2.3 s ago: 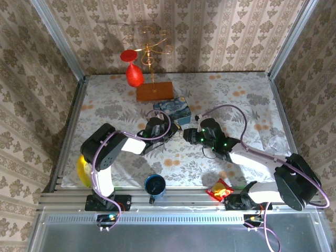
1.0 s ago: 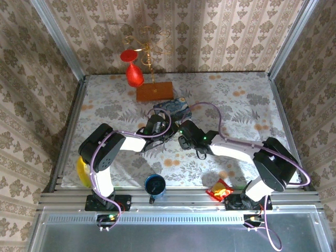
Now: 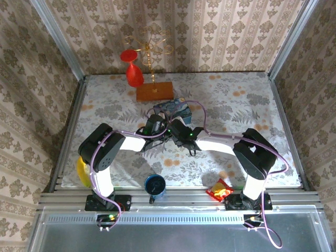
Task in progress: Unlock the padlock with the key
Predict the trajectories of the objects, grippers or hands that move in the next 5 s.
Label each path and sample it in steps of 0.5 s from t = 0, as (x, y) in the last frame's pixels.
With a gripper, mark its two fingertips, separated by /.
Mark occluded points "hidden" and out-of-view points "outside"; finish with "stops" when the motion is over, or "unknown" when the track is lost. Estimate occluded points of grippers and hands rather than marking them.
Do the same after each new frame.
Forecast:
small black padlock with key: hidden hidden hidden hidden hidden hidden hidden (176, 125) (176, 125) (179, 123) (182, 121)
robot's right gripper: (179, 137)/(184, 134) (180, 135)/(184, 133) (179, 134)/(182, 132) (178, 132)/(181, 130) (178, 131)/(179, 130) (178, 131)/(178, 130) (178, 130)/(178, 130) (179, 130)/(179, 130) (180, 130)/(180, 130) (183, 126)/(183, 126) (185, 122)/(185, 122)

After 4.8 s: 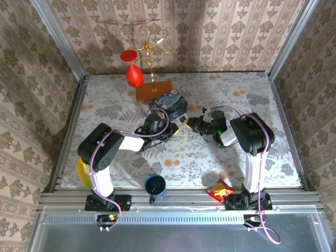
blue Starry Night tin box: (169, 107) (170, 109) (172, 112) (182, 122) (183, 122) (182, 120) (181, 118) (180, 117) stops
small black padlock with key: (182, 119) (182, 124) (181, 129) (184, 137) (180, 142) (180, 140) (180, 137) (180, 136) hidden hidden hidden
robot's left gripper: (179, 128)/(179, 128) (173, 134)/(180, 125) (172, 133)/(182, 123) (167, 131)/(179, 122) (161, 129)/(175, 121) (157, 118)/(172, 115) (158, 122)/(170, 120) (158, 121)/(170, 119) (159, 119)/(168, 117) stops
robot's right gripper: (185, 122)/(185, 122) (186, 123)/(186, 123) (183, 133)/(183, 133) (186, 143)/(187, 143) (186, 146)/(190, 147) (188, 136)/(192, 137) (189, 127)/(194, 128) (185, 135)/(194, 138) (176, 134)/(189, 135) (173, 133)/(186, 134) (176, 136)/(189, 136)

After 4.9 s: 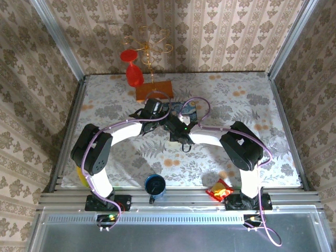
robot's left gripper: (159, 119)/(168, 117) (159, 118)/(167, 116) (158, 118)/(167, 116) (158, 118)/(167, 116) (158, 118)/(167, 116) (156, 119)/(167, 116) (152, 120)/(169, 118) (152, 120)/(169, 118) (153, 120)/(168, 118) stops
robot's right gripper: (176, 135)/(189, 136) (179, 137)/(192, 137) (180, 135)/(191, 136) (177, 132)/(192, 133) (179, 133)/(190, 133) (179, 134)/(187, 134) (183, 134)/(185, 134) (182, 134)/(185, 135) (184, 134)/(186, 134) stops

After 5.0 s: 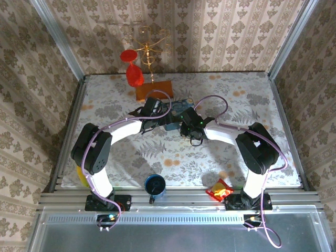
robot's left gripper: (155, 120)/(169, 118) (156, 120)/(168, 118) (157, 120)/(169, 118) (159, 115)/(175, 112) (160, 114)/(175, 111) (160, 114)/(175, 111) (161, 114)/(175, 111) (159, 113)/(174, 110) stops

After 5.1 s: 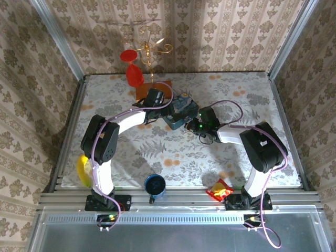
blue Starry Night tin box: (180, 111) (179, 111) (178, 111) (178, 110) (178, 110) (178, 110) (177, 110) (174, 110) stops
small black padlock with key: (187, 125) (186, 125) (185, 123) (185, 121) (186, 119) (188, 117) (190, 119) (197, 127) (205, 135) (207, 136) (210, 136)
robot's left gripper: (160, 112)/(171, 110) (160, 112)/(171, 110) (159, 112)/(170, 110) (159, 112)/(170, 109) (159, 112)/(170, 110) (159, 112)/(169, 110) (158, 112)/(169, 110) (153, 112)/(163, 109) (148, 115)/(161, 111) (145, 115)/(160, 111) (146, 118)/(160, 113)
robot's right gripper: (189, 126)/(189, 126) (188, 126)/(188, 126) (187, 125)/(187, 125) (188, 124)/(188, 124) (188, 123)/(188, 123) (189, 120)/(189, 120) (191, 123)/(191, 123) (198, 128)/(198, 128) (211, 139)/(211, 139) (208, 135)/(208, 135) (211, 136)/(218, 138)

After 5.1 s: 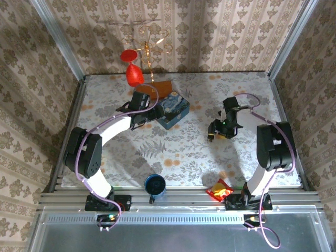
blue Starry Night tin box: (172, 110) (172, 110) (173, 113) (174, 116) (176, 119) stops
robot's left gripper: (147, 117)/(161, 113) (150, 116)/(162, 110) (153, 118)/(163, 113) (155, 114)/(163, 111) (159, 116)/(167, 113) (147, 113)/(161, 106) (107, 120)/(125, 113) (92, 125)/(112, 121) (97, 122)/(115, 121) (106, 118)/(123, 120) (103, 118)/(121, 119)
robot's right gripper: (211, 133)/(219, 136) (194, 102)/(205, 104) (182, 98)/(192, 100) (183, 106)/(188, 107) (188, 119)/(193, 120) (195, 115)/(206, 117) (222, 116)/(240, 121) (233, 120)/(252, 125) (233, 118)/(253, 122) (233, 120)/(253, 124) (230, 117)/(249, 120)

